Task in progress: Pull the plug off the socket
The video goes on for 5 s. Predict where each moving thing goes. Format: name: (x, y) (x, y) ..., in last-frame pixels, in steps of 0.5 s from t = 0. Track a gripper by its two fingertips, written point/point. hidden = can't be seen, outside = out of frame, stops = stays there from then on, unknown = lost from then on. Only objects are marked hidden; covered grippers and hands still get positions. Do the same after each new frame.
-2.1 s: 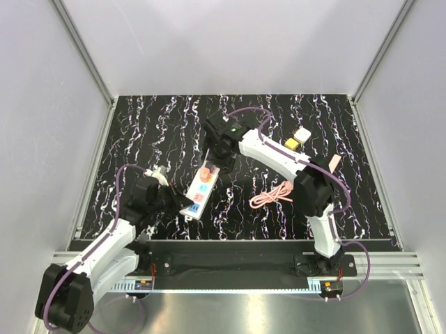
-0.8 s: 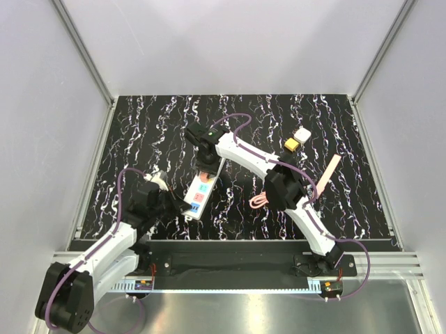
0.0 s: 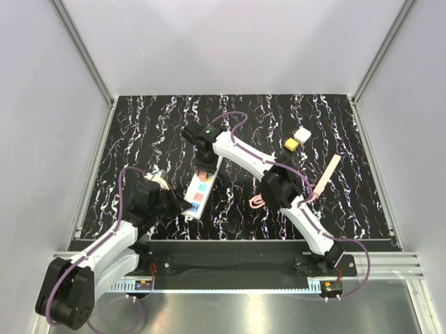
salmon orange plug: (203, 175) (204, 174) (204, 174) (203, 175) (203, 176) (204, 173) (204, 171) (201, 169) (193, 167) (198, 156) (253, 148)
robot's left gripper: (192, 205)/(192, 205) (192, 205)/(192, 205) (192, 204)/(192, 204) (198, 195)/(198, 195) (202, 189)/(202, 189) (203, 187)/(203, 187) (204, 184)/(204, 184) (204, 184)/(204, 184) (204, 184)/(204, 184) (202, 188)/(202, 188) (200, 191)/(200, 191)
robot's right gripper: (200, 174)/(208, 176) (201, 174)/(208, 176) (200, 174)/(208, 176) (200, 176)/(208, 177) (200, 176)/(207, 178) (200, 174)/(207, 176) (200, 171)/(208, 173) (201, 171)/(208, 173) (192, 164)/(200, 165) (193, 157)/(201, 158) (250, 142)/(257, 146)

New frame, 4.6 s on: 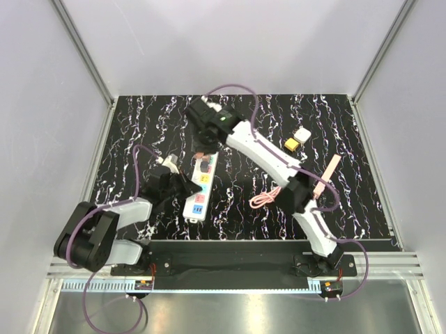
salmon orange plug: (199, 154) (262, 147) (281, 151) (276, 152) (275, 153) (275, 154) (277, 155) (277, 155) (277, 155) hidden (277, 155)
robot's right gripper: (195, 152)/(203, 153) (258, 145)/(264, 149) (279, 149)/(283, 153) (275, 149)/(279, 153) (274, 152)/(278, 157) (274, 151)/(278, 157) (278, 152)/(291, 166) (266, 155)/(286, 164) (226, 147)/(246, 154) (198, 166)/(216, 171) (198, 168)/(213, 171)

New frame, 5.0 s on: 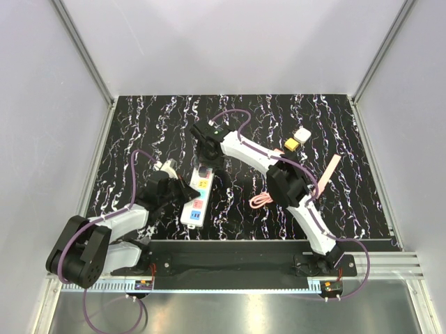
dark grey plug: (203, 171) (203, 171) (203, 171) (204, 172) (204, 171) (204, 170) (203, 170) (197, 168) (201, 158) (215, 156) (260, 150)
robot's right gripper: (198, 168)/(213, 171) (197, 171)/(209, 173) (199, 173)/(207, 174) (200, 173)/(209, 174) (201, 172)/(209, 173) (200, 171)/(208, 171) (201, 171)/(208, 171) (200, 172)/(207, 172) (198, 159)/(206, 159) (213, 157)/(221, 158) (264, 147)/(270, 152)

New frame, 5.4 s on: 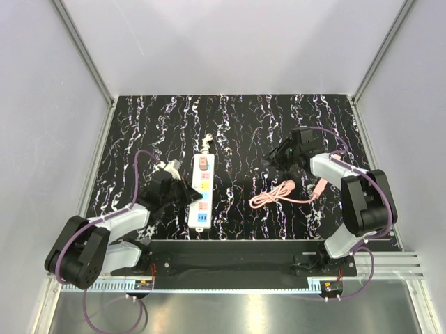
robot's right gripper: (264, 158)/(269, 163) (262, 158)/(266, 164) (263, 164)/(267, 169) (262, 163)/(267, 172) (264, 161)/(274, 173) (234, 151)/(249, 157) (201, 160)/(216, 163) (196, 168)/(210, 169) (198, 165)/(209, 166) stops

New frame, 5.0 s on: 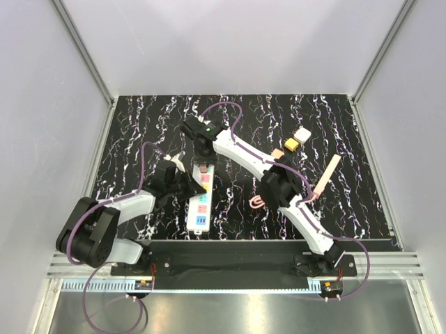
brownish pink plug: (203, 166) (203, 166) (206, 165) (206, 165) (205, 164) (206, 157) (224, 163) (245, 169) (248, 172) (249, 173) (251, 174)
robot's left gripper: (206, 191)/(206, 191) (209, 191)/(209, 191) (210, 189)/(210, 189) (210, 189)/(210, 189) (208, 191)/(208, 191) (208, 191)/(208, 191) (203, 198)/(203, 198) (199, 205)/(199, 205) (198, 208)/(198, 208) stops
robot's right gripper: (200, 165)/(207, 166) (200, 165)/(207, 166) (203, 164)/(210, 165) (203, 164)/(210, 165) (202, 164)/(209, 165) (200, 154)/(207, 155) (228, 156)/(235, 158) (250, 170)/(255, 173) (245, 168)/(250, 171) (248, 170)/(253, 174) (250, 171)/(254, 175)

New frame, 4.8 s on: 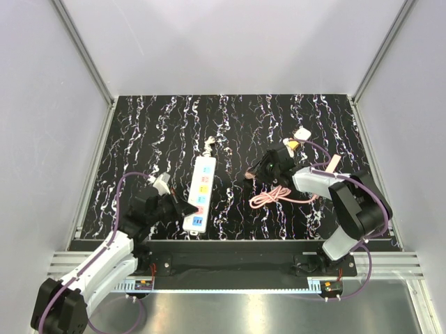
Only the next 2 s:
robot's right gripper: (250, 171)/(255, 175) (250, 172)/(255, 176) (250, 174)/(260, 184) (249, 165)/(266, 176) (256, 179)/(273, 188)

